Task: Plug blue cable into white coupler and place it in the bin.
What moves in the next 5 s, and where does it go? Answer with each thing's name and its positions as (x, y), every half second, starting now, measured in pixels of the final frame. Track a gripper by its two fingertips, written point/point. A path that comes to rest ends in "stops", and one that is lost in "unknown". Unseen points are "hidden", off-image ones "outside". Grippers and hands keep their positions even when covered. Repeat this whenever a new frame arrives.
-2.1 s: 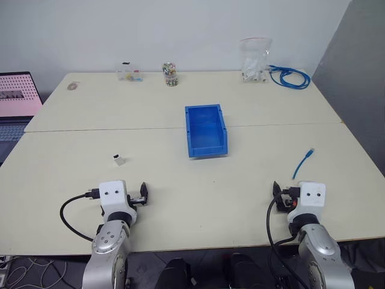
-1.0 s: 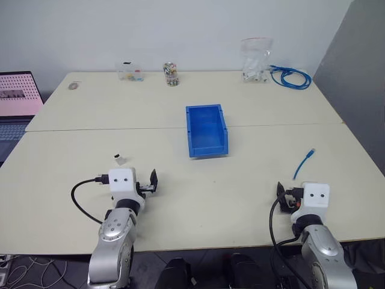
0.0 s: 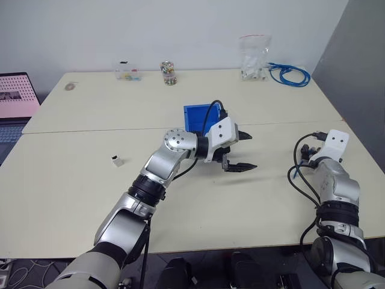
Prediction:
short blue cable: (303, 163) (303, 163) (303, 163) hidden hidden (213, 183) (214, 194) (215, 194) (215, 194) (217, 193) (219, 187)
left gripper: (253, 138)/(257, 166) (247, 141)/(251, 169) (245, 141)/(250, 169) (233, 152)/(237, 180) (210, 170)/(217, 198) (163, 205)/(184, 226) (157, 200)/(178, 221) (181, 182)/(189, 209) (191, 189)/(191, 212) (195, 191)/(196, 203) (197, 192)/(199, 197)
right gripper: (304, 146)/(333, 155) (303, 145)/(329, 157) (306, 148)/(318, 155) (288, 153)/(293, 154) (253, 161)/(256, 161) (190, 180)/(191, 188) (195, 184)/(195, 200) (222, 171)/(214, 197) (238, 181)/(228, 207) (240, 180)/(229, 204) (237, 182)/(225, 201)

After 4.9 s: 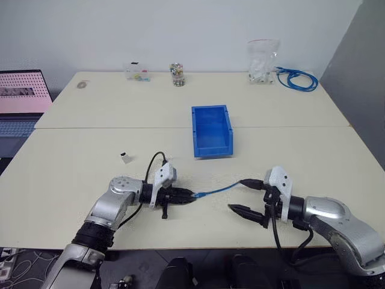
short blue cable: (217, 191) (229, 173) (233, 175) (236, 172) (239, 170) (247, 163) (251, 146) (250, 146) (253, 149) stops
white coupler: (126, 158) (118, 160) (118, 160) (118, 160) (118, 160) (118, 160) hidden hidden hidden hidden (170, 167)
left gripper: (195, 193)/(197, 199) (204, 187)/(207, 190) (208, 190)/(211, 191) (205, 192)/(209, 195) (202, 194)/(206, 199) (193, 193)/(202, 203) (108, 165)/(142, 164) (109, 161)/(139, 156) (114, 158)/(135, 153) (137, 160)/(148, 160) (169, 167)/(174, 172)
right gripper: (239, 181)/(227, 205) (229, 184)/(218, 188) (208, 179)/(205, 181) (211, 178)/(209, 179) (215, 177)/(212, 178) (222, 172)/(220, 173) (225, 154)/(223, 155) (224, 155)/(222, 156) (227, 158)/(224, 159) (229, 159)/(226, 161) (231, 160)/(229, 163)

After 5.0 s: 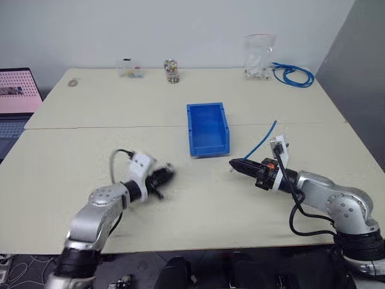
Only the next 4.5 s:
short blue cable: (255, 148) (233, 163) (227, 167) (222, 171) (220, 172) (216, 174) (214, 177) (215, 178) (232, 101) (217, 123)
white coupler: (170, 167) (212, 192) (211, 194) (210, 195) (209, 195) (209, 197) (207, 198) (208, 199) (208, 128) (205, 139)
left gripper: (169, 167)/(174, 172) (211, 190)/(215, 200) (210, 190)/(214, 200) (209, 190)/(213, 201) (208, 191)/(212, 201) (207, 191)/(212, 202) (206, 193)/(211, 203) (206, 191)/(212, 205) (183, 151)/(202, 170) (165, 146)/(190, 157)
right gripper: (231, 160)/(229, 163) (215, 175)/(214, 180) (209, 180)/(208, 186) (205, 184)/(205, 189) (204, 184)/(203, 190) (202, 186)/(203, 192) (201, 188)/(201, 194) (202, 188)/(202, 195) (211, 116)/(210, 119) (206, 107)/(204, 111)

